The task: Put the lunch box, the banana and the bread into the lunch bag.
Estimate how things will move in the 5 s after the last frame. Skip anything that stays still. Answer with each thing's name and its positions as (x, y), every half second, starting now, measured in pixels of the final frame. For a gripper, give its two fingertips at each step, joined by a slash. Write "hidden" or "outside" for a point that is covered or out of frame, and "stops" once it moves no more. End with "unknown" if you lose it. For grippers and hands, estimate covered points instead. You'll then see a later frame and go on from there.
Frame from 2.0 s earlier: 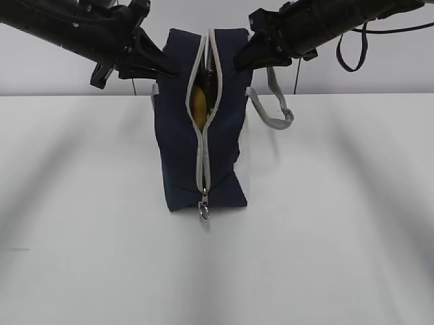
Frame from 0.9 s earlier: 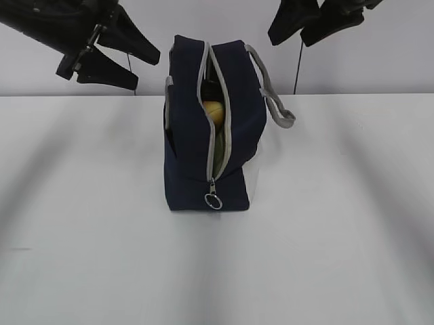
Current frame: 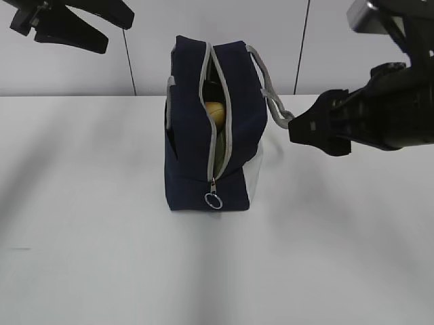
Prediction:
robot's left gripper: (110, 52)/(132, 30) (117, 70)/(142, 54) (101, 70)/(128, 57) (94, 66)/(121, 54) stops
robot's right gripper: (282, 149)/(316, 139) (269, 175)/(299, 159) (263, 205)/(289, 188) (229, 233)/(249, 213) (217, 240)/(233, 220) (203, 237)/(217, 221) (205, 223)/(212, 215) (206, 216)/(210, 211) (210, 217)/(210, 217) (210, 216)/(210, 216) (212, 213)/(212, 212)

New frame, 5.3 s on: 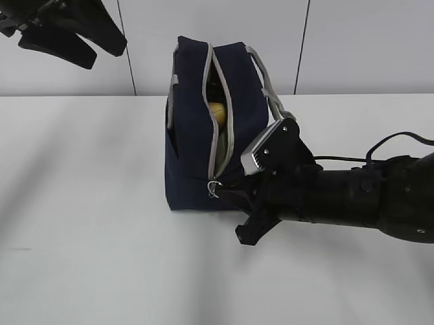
navy lunch bag: (214, 126) (210, 124) (207, 122) (204, 121) (203, 118) (202, 117) (200, 116) stops
robot's left gripper: (94, 66)/(119, 55) (94, 66)/(119, 55) (94, 66)/(120, 55) (95, 66)/(120, 55) (100, 62)/(124, 51) (108, 66)/(130, 57) (120, 85)/(140, 77) (132, 82)/(150, 78) (149, 90)/(162, 89) (159, 88)/(159, 88) (159, 92)/(159, 92)
robot's right gripper: (212, 206)/(212, 205) (209, 182)/(210, 182) (191, 162)/(191, 162) (179, 129)/(179, 129) (175, 101)/(175, 101) (179, 82)/(179, 82) (183, 60)/(183, 60) (178, 41)/(178, 41) (175, 41)/(175, 41) (175, 41)/(175, 41) (179, 30)/(179, 30)

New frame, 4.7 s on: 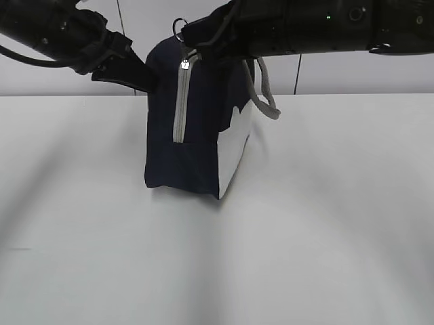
navy lunch bag: (198, 113) (199, 115) (201, 124) (198, 126) (197, 129) (195, 135) (196, 136) (198, 139) stops
robot's left gripper: (159, 89)/(159, 89) (159, 100)/(159, 100) (158, 118)/(158, 118) (154, 127)/(155, 127) (147, 135)/(148, 135) (143, 139)/(143, 139) (143, 111)/(147, 110) (133, 39)/(146, 33) (155, 46)/(169, 33) (167, 47)/(181, 33) (172, 63)/(185, 51)
robot's right gripper: (176, 40)/(176, 40) (178, 30)/(178, 30) (191, 23)/(192, 23) (183, 24)/(183, 24) (194, 32)/(194, 32) (191, 48)/(192, 48) (187, 50)/(187, 50) (183, 50)/(183, 50) (184, 54)/(184, 54) stops

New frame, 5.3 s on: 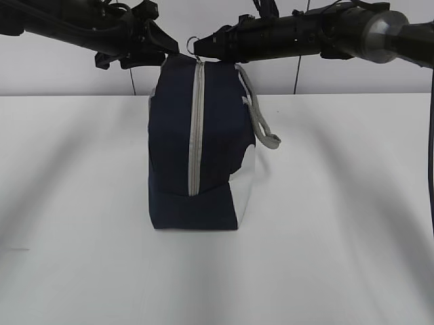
navy lunch bag: (201, 142) (201, 142) (202, 143) (202, 143) (201, 142) (201, 141) (202, 139) (205, 136) (203, 133) (200, 133) (196, 133)
robot's left gripper: (176, 62)/(187, 53) (176, 63)/(190, 50) (181, 64)/(192, 53) (180, 64)/(191, 54) (185, 61)/(186, 60) (187, 63)/(187, 62) (190, 60)/(191, 60) (192, 56)/(192, 56) (190, 50)/(190, 50) (186, 46)/(187, 46) (184, 43)/(184, 43)
robot's right gripper: (184, 56)/(184, 56) (185, 58)/(185, 58) (185, 59)/(185, 59) (185, 59)/(185, 59) (185, 59)/(185, 59) (182, 34)/(182, 34) (188, 33)/(188, 33) (189, 32)/(189, 32) (189, 31)/(189, 31) (190, 39)/(190, 39) (187, 29)/(198, 32)

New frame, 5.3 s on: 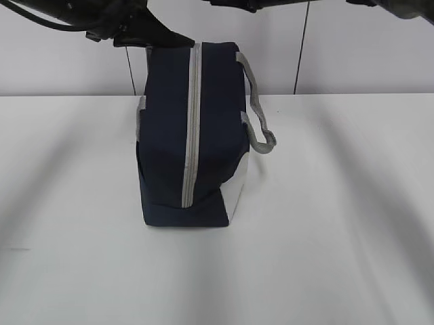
robot's left gripper: (178, 48)/(179, 48) (159, 58)/(170, 51) (128, 77)/(150, 60) (67, 73)/(92, 65) (16, 63)/(45, 57) outside outside outside outside outside outside
robot's right gripper: outside outside/(183, 6) outside (196, 6)/(208, 25) (228, 95)/(244, 108) (249, 125)/(268, 134) (249, 128)/(267, 136) (263, 114)/(284, 121) stops

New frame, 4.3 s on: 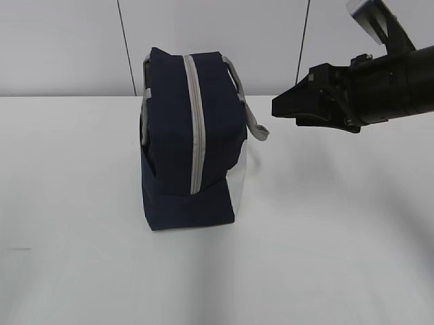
robot's right gripper: (263, 114)/(284, 121) (263, 114)/(284, 121) (263, 114)/(284, 121) (262, 115)/(283, 122) (289, 110)/(313, 117) (286, 107)/(311, 111) (297, 158)/(323, 143) (390, 215)/(418, 190) outside outside outside

